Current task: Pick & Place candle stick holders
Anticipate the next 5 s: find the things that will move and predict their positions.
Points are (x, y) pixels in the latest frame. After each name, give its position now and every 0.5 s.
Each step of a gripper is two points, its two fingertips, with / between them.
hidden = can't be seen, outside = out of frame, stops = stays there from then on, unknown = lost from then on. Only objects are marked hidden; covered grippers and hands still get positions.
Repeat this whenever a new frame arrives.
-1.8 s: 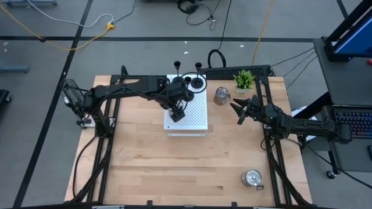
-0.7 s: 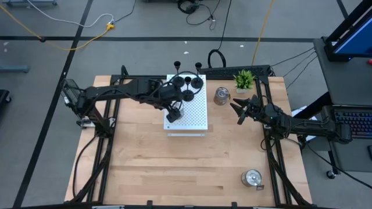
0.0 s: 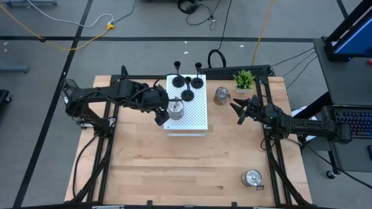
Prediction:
robot's left gripper: (157, 99)/(167, 113) (152, 91)/(163, 104) (144, 81)/(155, 96) (143, 81)/(153, 95) (144, 91)/(150, 104) (145, 103)/(149, 114) (151, 103)/(154, 112) (152, 101)/(155, 109) (153, 98)/(155, 105) (155, 102)/(155, 113) (155, 102)/(155, 114)
robot's right gripper: (231, 102)/(234, 99) (231, 102)/(234, 99) (231, 102)/(234, 99) (231, 102)/(234, 99) (231, 102)/(234, 99) (231, 102)/(234, 98) (235, 96)/(237, 93) (239, 91)/(241, 89) (239, 91)/(241, 89) (238, 88)/(241, 84) (231, 89)/(235, 84)

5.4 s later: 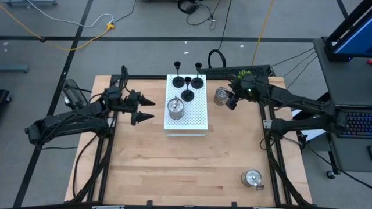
robot's right gripper: (224, 90)/(228, 85) (225, 86)/(230, 80) (225, 88)/(231, 81) (225, 90)/(235, 80) (226, 90)/(237, 83) (223, 88)/(233, 81) (223, 91)/(232, 82) (222, 91)/(229, 81) (220, 95)/(226, 84) (217, 94)/(224, 84) (217, 97)/(224, 87)

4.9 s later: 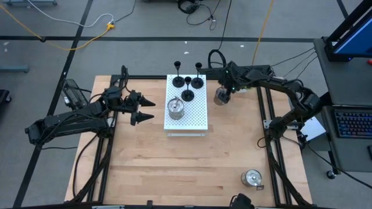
robot's right gripper: (217, 97)/(224, 87) (216, 96)/(222, 87) (217, 99)/(224, 90) (215, 97)/(222, 87) (216, 95)/(224, 86) (216, 94)/(224, 86) (216, 94)/(224, 86) (215, 93)/(223, 86) (216, 94)/(224, 87) (215, 97)/(222, 90) (217, 103)/(224, 95)

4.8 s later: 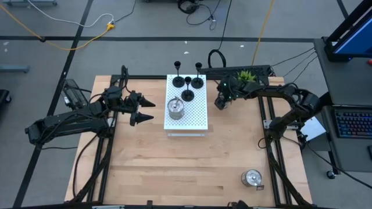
glass candle holder with metal lid: (224, 100) (226, 102) (227, 103) (225, 102) (223, 100) (218, 95) (206, 97) (198, 104) (195, 107) stops
robot's right gripper: (215, 101)/(222, 93) (218, 104)/(225, 96) (218, 106)/(224, 98) (216, 107)/(222, 99) (214, 101)/(220, 93) (215, 94)/(222, 87) (200, 96)/(205, 87) (188, 106)/(193, 96) stops

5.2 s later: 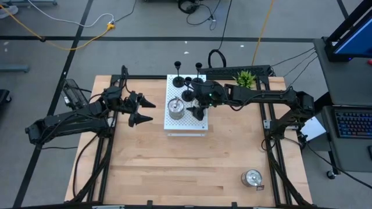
robot's right gripper: (187, 108)/(191, 97) (184, 106)/(188, 94) (192, 105)/(195, 95) (210, 104)/(213, 99) (206, 105)/(209, 100) (206, 104)/(209, 99) (220, 116)/(222, 110) (231, 136)/(231, 131) (234, 146)/(234, 146) (243, 156)/(243, 156) (255, 173)/(255, 172)

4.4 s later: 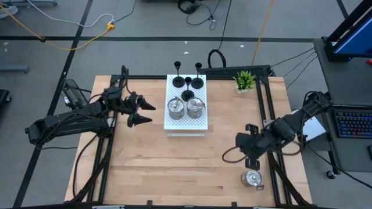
robot's right gripper: (241, 152)/(241, 152) (253, 171)/(253, 171) (259, 182)/(262, 179) (259, 186)/(270, 179) (259, 192)/(270, 183) (258, 192)/(270, 184) (256, 190)/(268, 181) (256, 187)/(269, 178) (254, 185)/(267, 176) stops

